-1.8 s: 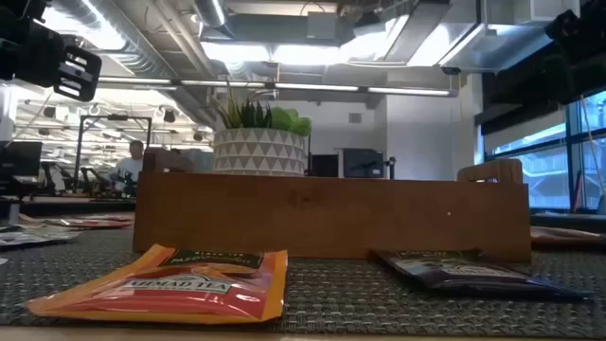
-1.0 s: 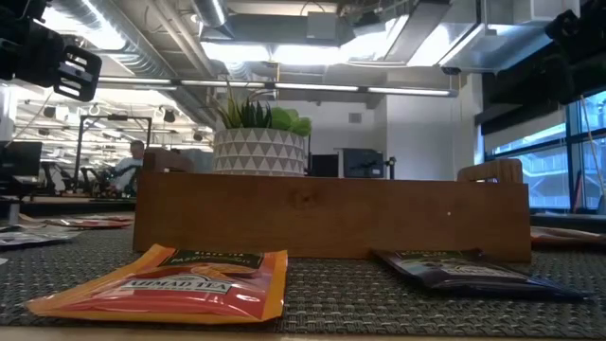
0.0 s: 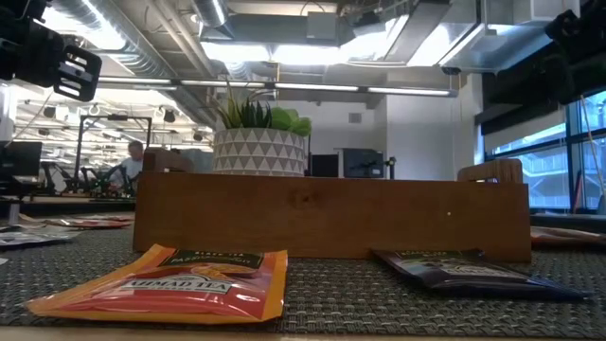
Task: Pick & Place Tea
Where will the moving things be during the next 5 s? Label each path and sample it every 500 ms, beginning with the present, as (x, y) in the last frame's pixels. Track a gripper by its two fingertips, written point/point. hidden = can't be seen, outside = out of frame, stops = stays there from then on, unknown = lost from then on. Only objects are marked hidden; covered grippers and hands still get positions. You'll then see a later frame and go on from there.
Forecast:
robot's left gripper: (39, 36)/outside (39, 36)/outside (39, 36)/outside (41, 32)/outside outside (130, 15)/outside (144, 35)/(131, 18) (174, 59)/(166, 44) (178, 65)/(172, 51) stops
robot's right gripper: (491, 89)/(493, 89) (491, 89)/(493, 89) (490, 86)/(493, 86) (490, 85)/(493, 83) outside/(490, 3) (446, 57)/(446, 67) (419, 103)/(424, 113) (442, 157)/(453, 165) (467, 199)/(480, 204) (480, 218)/(488, 221) (481, 214)/(482, 215)

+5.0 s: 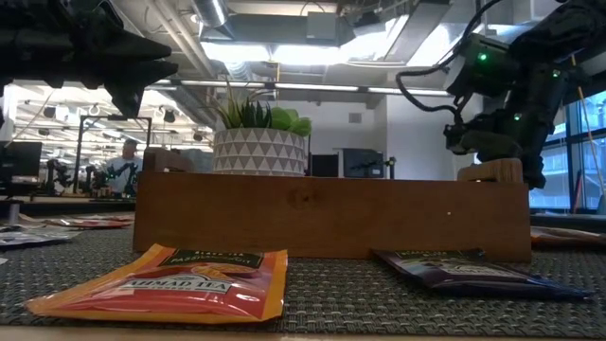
dark blackcurrant tea packet: hidden (427, 145) (369, 82) (365, 80) (365, 83) (361, 85) (368, 77) (372, 58) (376, 45) (380, 45) (401, 81)
robot's left gripper: (179, 66)/(172, 53) (180, 42)/(173, 25) (273, 6)/outside (345, 63)/(350, 47) (355, 81)/(361, 64) (353, 84)/(356, 76) (358, 77)/(358, 76) (363, 54)/(363, 53) (364, 44)/(365, 42) (359, 44)/(360, 40) (293, 23)/(293, 7)
robot's right gripper: (481, 214)/(482, 215) (430, 141)/(430, 141) (372, 80)/(372, 80) (368, 72)/(368, 72) (371, 71)/(371, 71) (370, 70)/(370, 70) (397, 33)/(393, 38) (396, 16)/(387, 32) (396, 21)/(392, 27) (399, 22)/(399, 22) (422, 31)/(421, 31)

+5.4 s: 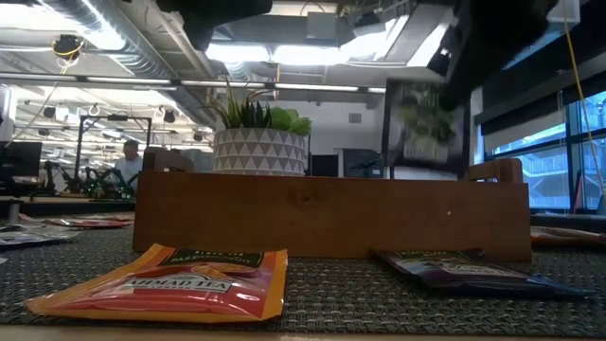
dark blackcurrant tea packet: (426, 128) (430, 177) (424, 186) stops
white and orange Tazo tea packet: (562, 235) (562, 235) (562, 235) (562, 235) (562, 235) (562, 235) (562, 234) (562, 231) (547, 221) (481, 175) (415, 78)
robot's left gripper: (272, 3)/outside (272, 5)/outside (272, 5)/outside (272, 6)/outside outside (281, 15)/(280, 1) (281, 19)/(281, 6) (280, 23)/(280, 11) (280, 25)/(279, 14) (287, 48)/(291, 32) (315, 40)/(317, 20)
robot's right gripper: (449, 95)/(449, 95) (450, 147)/(449, 147) (454, 136)/(442, 141) (447, 69)/(434, 79) (481, 114)/(468, 123) (504, 171)/(480, 166) (498, 219)/(477, 209) (476, 227)/(464, 218) (462, 216)/(461, 215) (456, 164)/(456, 164) (411, 20)/(411, 20)

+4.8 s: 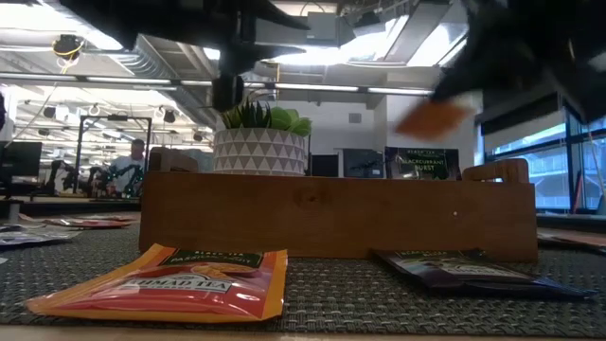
white and orange Tazo tea packet: (439, 116) (379, 22) hidden hidden hidden hidden hidden (313, 1) (308, 7) (304, 13) (304, 13)
robot's left gripper: (308, 47)/(311, 28) (314, 30)/(316, 9) outside outside outside outside outside outside outside (295, 0)/outside outside
robot's right gripper: (431, 85)/(431, 85) outside outside outside outside outside outside outside outside outside outside/(350, 6)

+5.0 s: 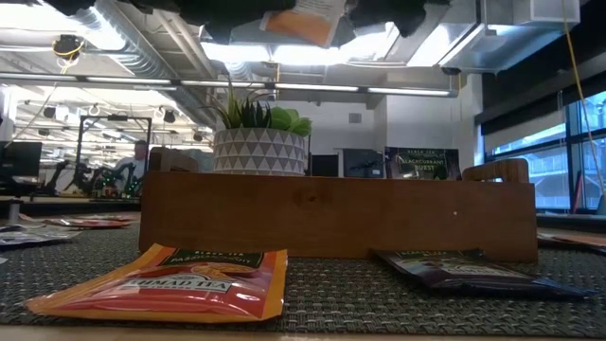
white and orange Tazo tea packet: (304, 13) (304, 13) (304, 14) (315, 70) (327, 125) (331, 158) (331, 175) (331, 186) stops
robot's left gripper: outside outside outside outside outside outside outside (244, 47)/(243, 27) (150, 165)/(145, 159) (160, 158)/(159, 152) (197, 130)/(198, 119)
robot's right gripper: outside/(350, 6) outside outside (361, 7)/(361, 8) (364, 58)/(364, 58) (353, 125)/(352, 126) (356, 131)/(352, 131) (396, 88)/(391, 90) (420, 89)/(416, 92) (464, 131)/(468, 131) (479, 157)/(489, 156)

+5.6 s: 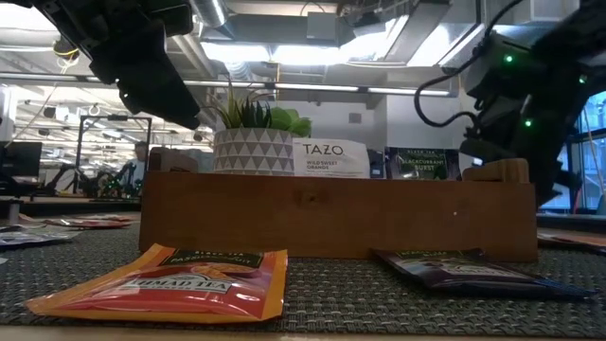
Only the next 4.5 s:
white and orange Tazo tea packet: hidden hidden hidden hidden (393, 84) (342, 74) (330, 109) (332, 130) (329, 167) (328, 189)
robot's left gripper: (201, 125)/(201, 114) (201, 125)/(201, 114) (201, 125)/(201, 114) (202, 125)/(202, 114) (220, 104)/(221, 87) stops
robot's right gripper: (483, 212)/(504, 216) (491, 221)/(503, 223) (497, 221)/(499, 222) (462, 175)/(462, 175) (397, 57)/(397, 57) (341, 48)/(341, 48) (333, 93)/(333, 93) (335, 100)/(334, 97) (335, 102)/(333, 97) (357, 102)/(355, 98)

